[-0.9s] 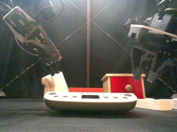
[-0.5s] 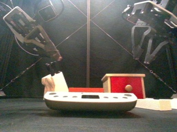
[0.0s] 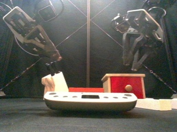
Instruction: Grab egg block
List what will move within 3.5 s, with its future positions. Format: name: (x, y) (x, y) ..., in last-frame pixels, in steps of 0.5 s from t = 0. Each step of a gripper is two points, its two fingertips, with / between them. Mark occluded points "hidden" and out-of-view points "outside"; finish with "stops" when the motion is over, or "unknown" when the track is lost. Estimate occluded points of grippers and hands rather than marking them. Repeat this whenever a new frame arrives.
left gripper: (61, 59)/(59, 60) (56, 56)/(54, 58) (53, 52)/(51, 54) (50, 48)/(48, 49) stops
right gripper: (126, 65)/(134, 71) (113, 61)/(118, 68) (93, 66)/(98, 69) (89, 79)/(93, 80) (88, 88)/(93, 89) (85, 89)/(91, 90) stops

